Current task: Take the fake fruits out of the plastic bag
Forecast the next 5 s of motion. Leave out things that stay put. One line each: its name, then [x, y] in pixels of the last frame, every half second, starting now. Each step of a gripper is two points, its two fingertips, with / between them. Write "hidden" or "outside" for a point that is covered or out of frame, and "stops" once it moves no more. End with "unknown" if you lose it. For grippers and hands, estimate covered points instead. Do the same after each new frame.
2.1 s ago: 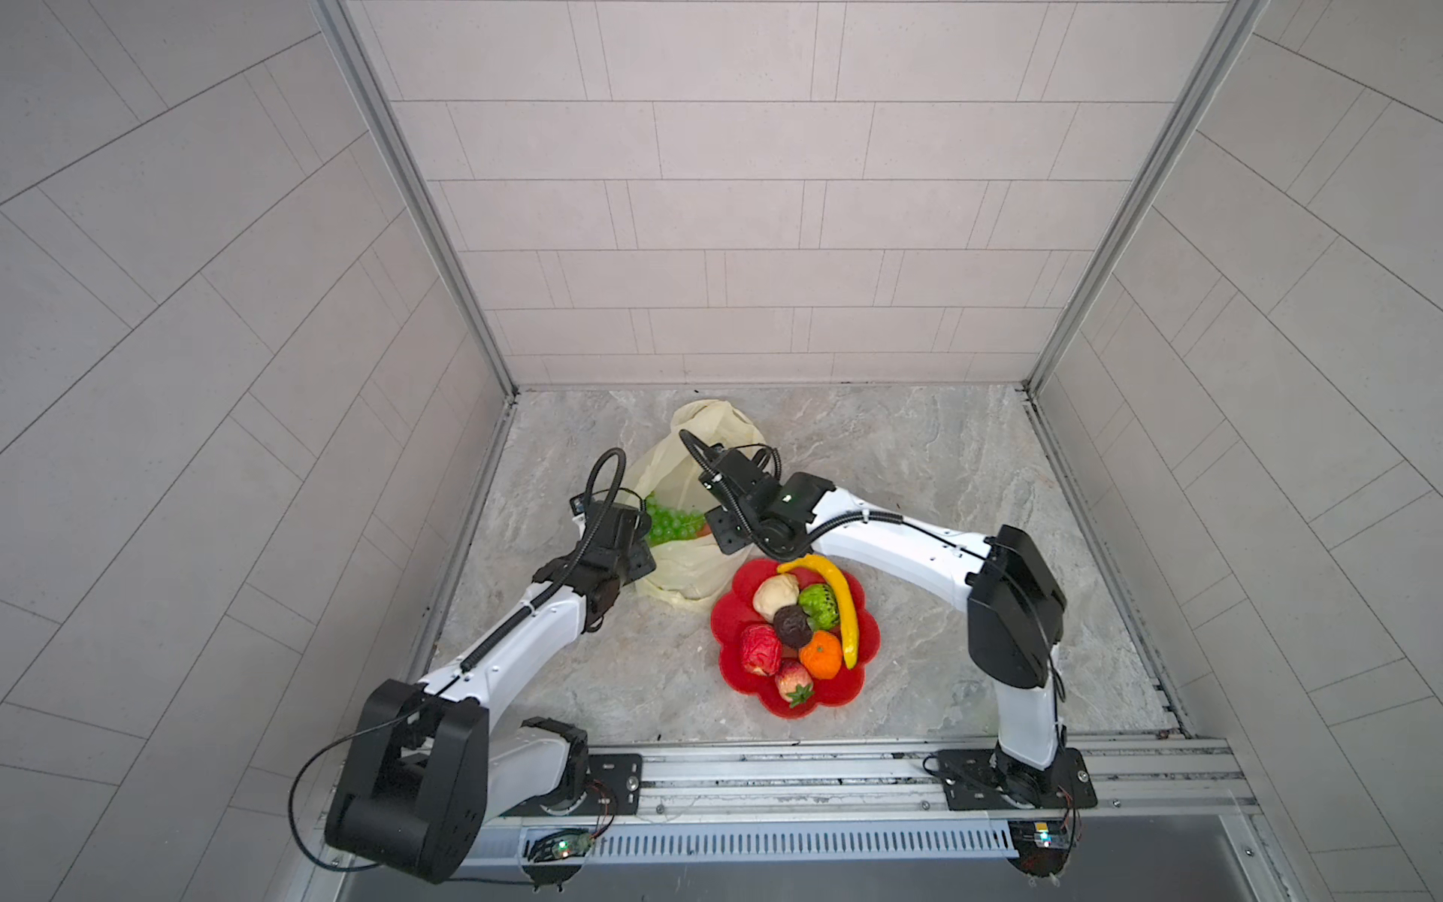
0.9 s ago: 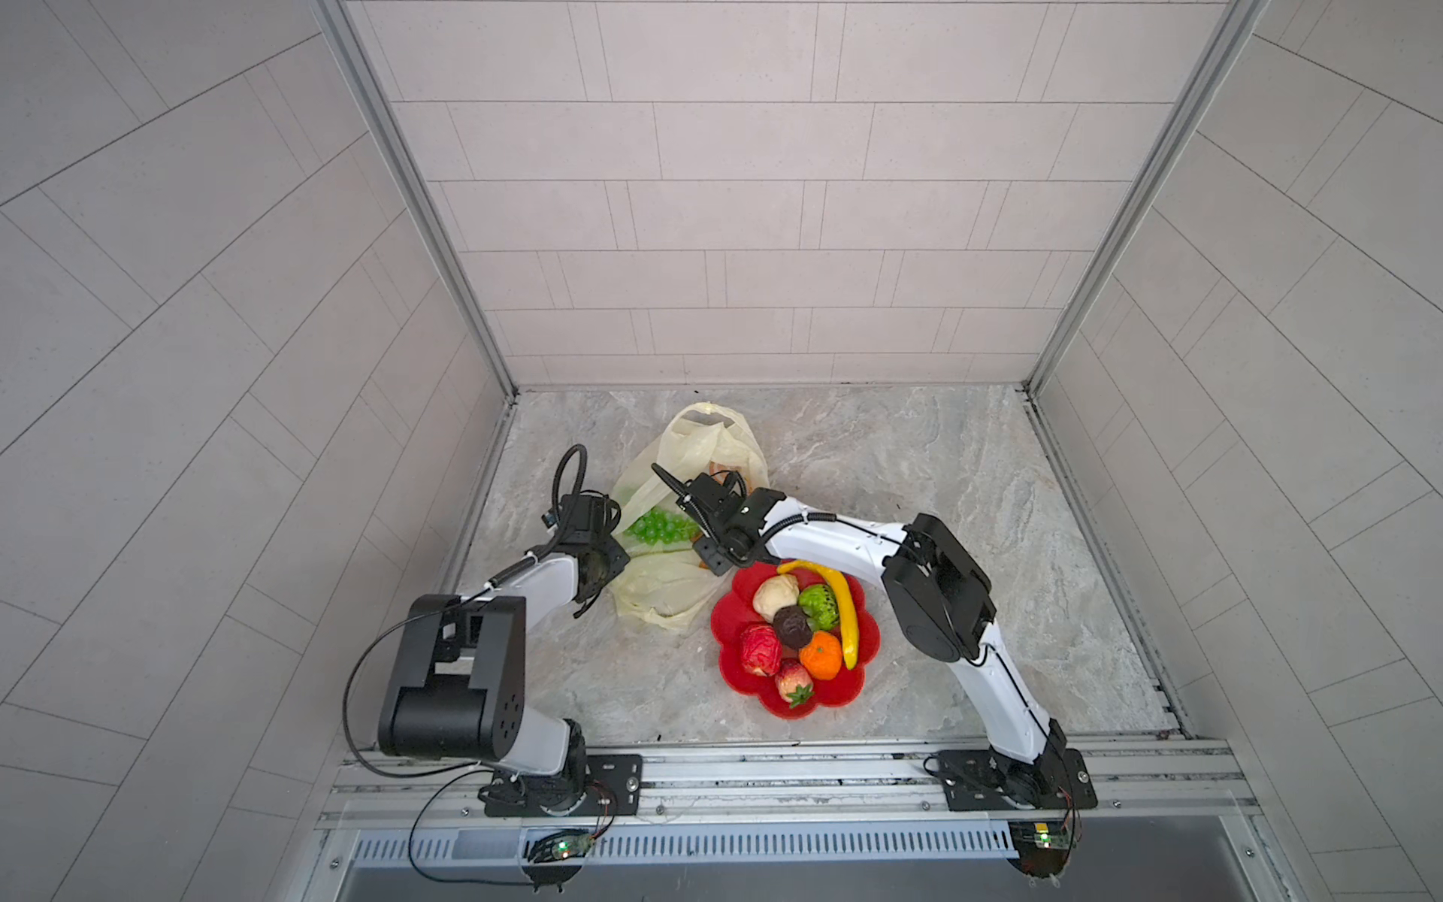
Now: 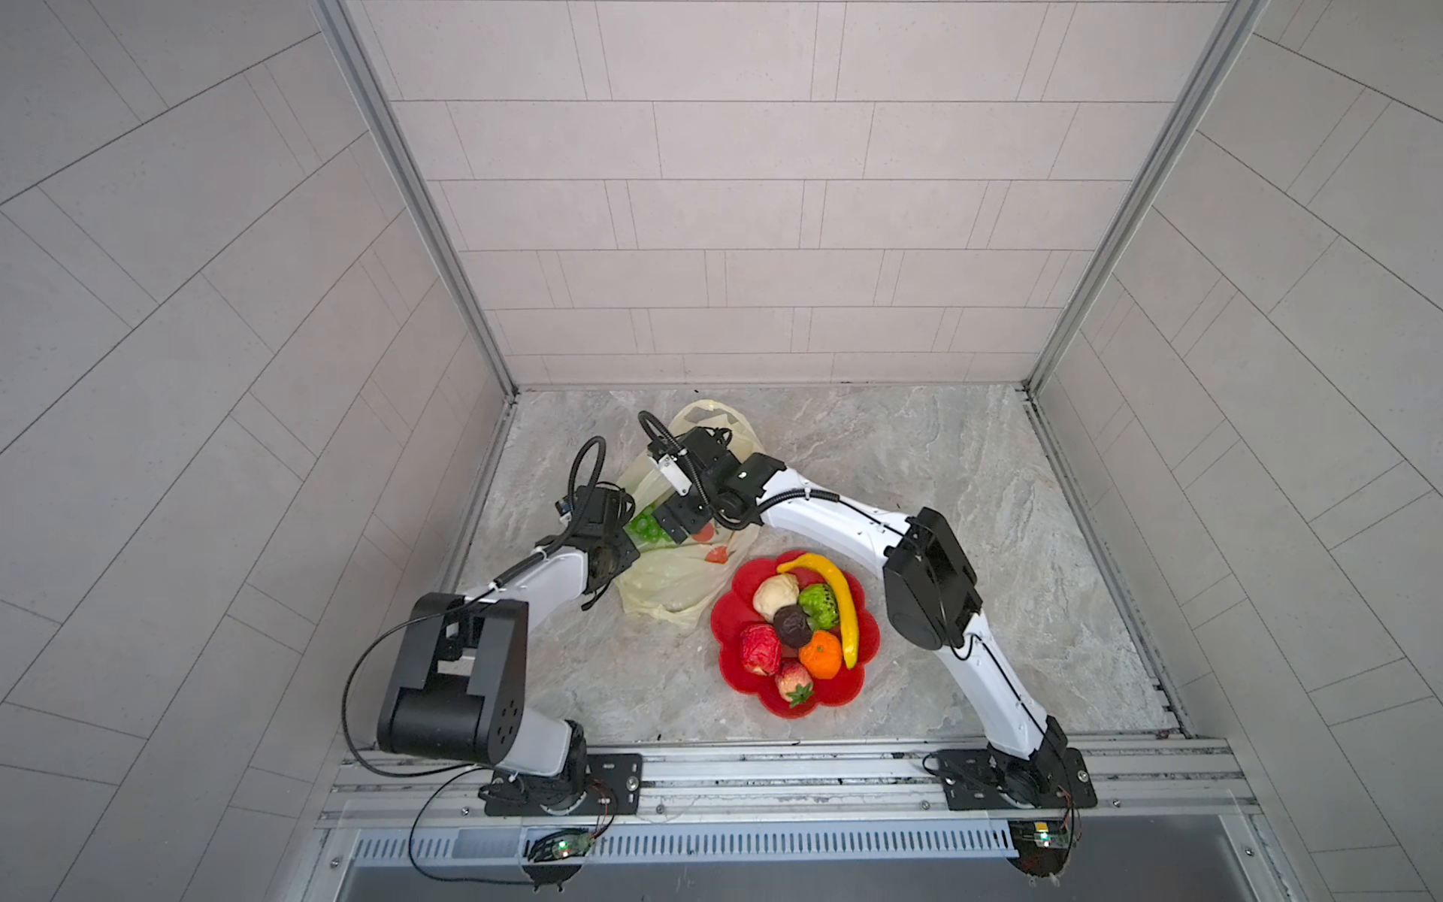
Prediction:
green grape bunch: [661, 528] [657, 528] [656, 529] [656, 531] [658, 528] [668, 518] [701, 520] [739, 554] [751, 577] hidden hidden
right gripper: [679, 541]/[658, 516] [664, 550]/[642, 531] [666, 550]/[642, 534] [674, 548]/[654, 537] [682, 545]/[669, 536] [696, 538]/[687, 528] [731, 543]/[723, 532] [766, 580]/[759, 568] [769, 616]/[761, 605] [761, 635]/[752, 623] [749, 645]/[740, 632]

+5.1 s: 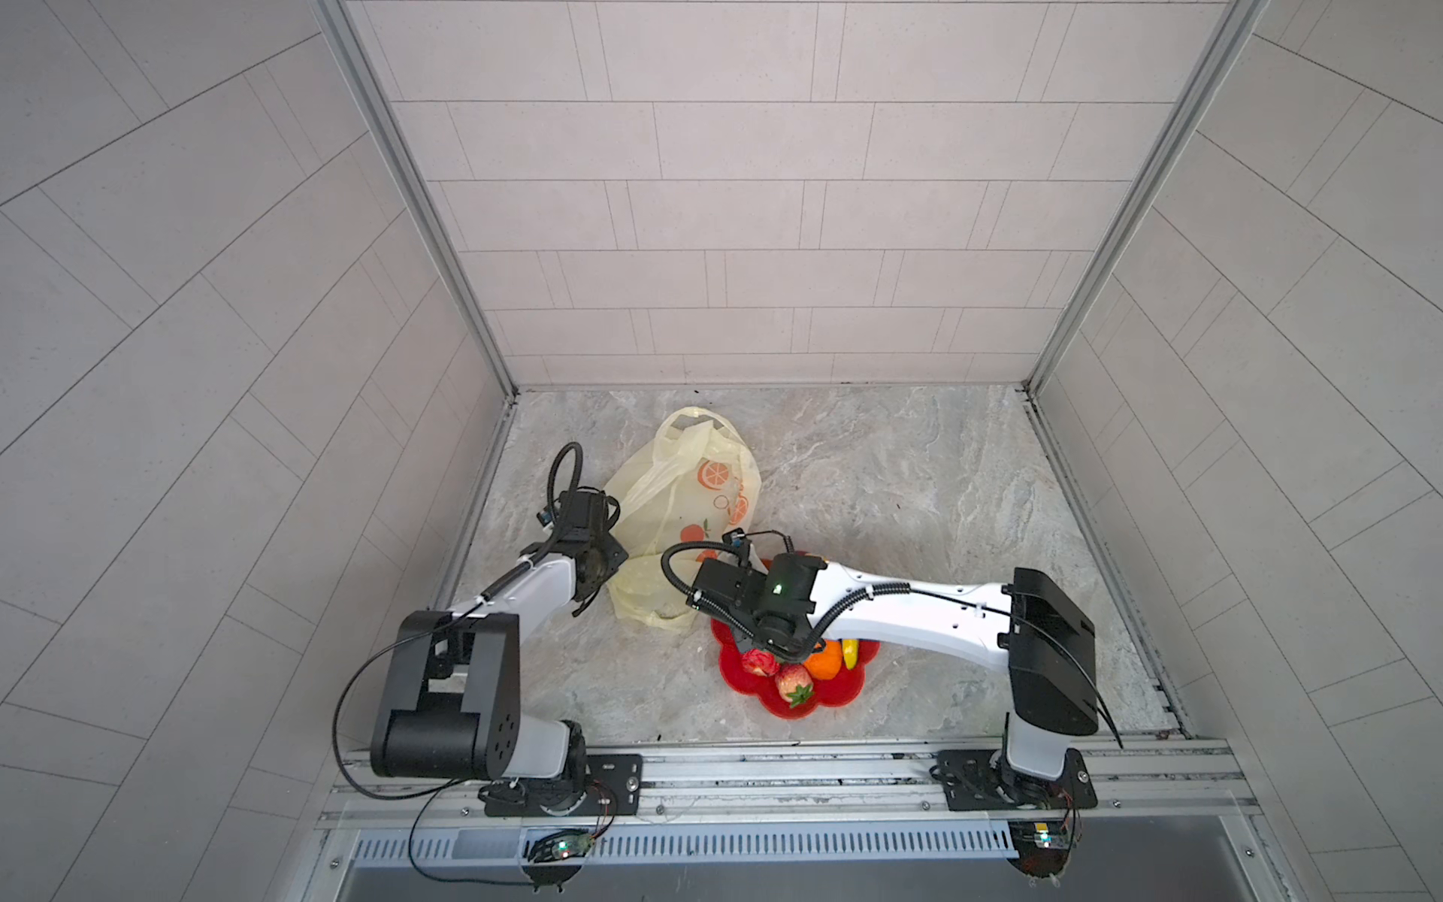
pale yellow plastic bag: [683, 519] [683, 519] [683, 519] [683, 519] [683, 516] [748, 483] [787, 456] [787, 443] stops
left gripper: [620, 557]/[616, 561] [620, 557]/[616, 561] [620, 557]/[616, 561] [620, 557]/[616, 561] [625, 555]/[620, 559] [686, 494]/[680, 496] [724, 444]/[717, 446] [728, 425]/[720, 425] [742, 415]/[721, 413] [708, 432]/[680, 431] [610, 521]/[579, 528]
right gripper: [746, 647]/[737, 634] [743, 664]/[732, 649] [742, 676]/[723, 655] [742, 684]/[720, 658] [746, 686]/[724, 654] [857, 640]/[845, 599] [910, 629]/[903, 584] [915, 636]/[908, 591] [917, 635]/[911, 589] [924, 588]/[928, 544] [932, 539]/[938, 503]

